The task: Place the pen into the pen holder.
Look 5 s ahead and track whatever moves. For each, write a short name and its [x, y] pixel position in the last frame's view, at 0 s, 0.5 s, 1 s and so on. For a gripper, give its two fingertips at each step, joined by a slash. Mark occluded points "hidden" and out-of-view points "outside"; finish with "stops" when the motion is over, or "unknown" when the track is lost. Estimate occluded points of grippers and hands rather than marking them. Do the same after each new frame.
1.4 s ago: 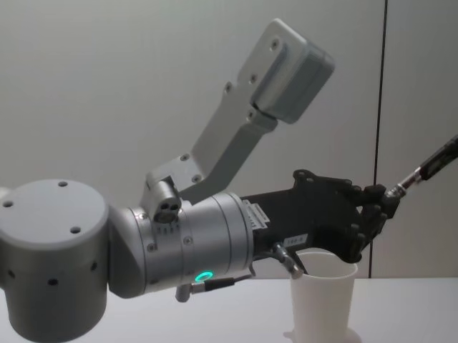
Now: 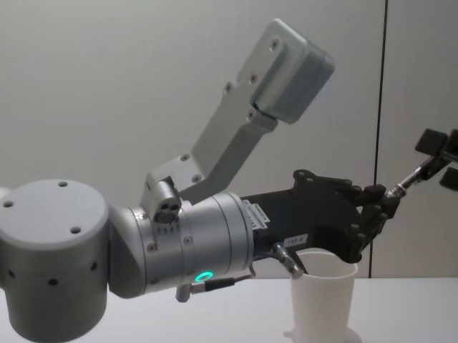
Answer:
left gripper: [382, 191]/[394, 202] [382, 191]/[394, 202] [382, 191]/[394, 202] [382, 191]/[394, 202] [382, 191]/[394, 202] [382, 191]/[394, 202] [382, 191]/[394, 202] [382, 191]/[394, 202] [380, 188]/[402, 207] [370, 180]/[416, 218] [364, 175]/[423, 224]
right gripper: [421, 141]/[444, 177] [409, 140]/[428, 173] [408, 134]/[425, 172] [415, 125]/[428, 166] [426, 120]/[435, 162] [434, 119]/[441, 161] [441, 125]/[445, 157] [449, 136]/[450, 152] outside outside outside

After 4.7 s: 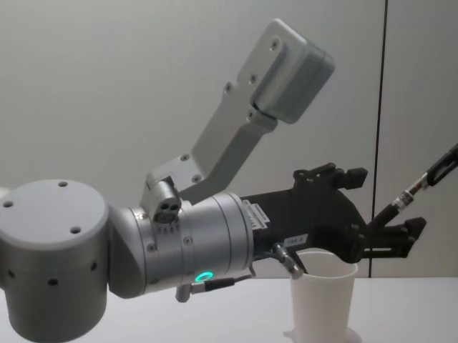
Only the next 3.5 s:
black and silver pen: [417, 188] [412, 180] [407, 173] [394, 177] [372, 198] [349, 219] [334, 256] [327, 298]
right gripper: outside outside outside [421, 134]/[424, 139] [392, 156]/[395, 160] [363, 176]/[366, 179] [347, 187]/[347, 186] [342, 194]/[336, 188]

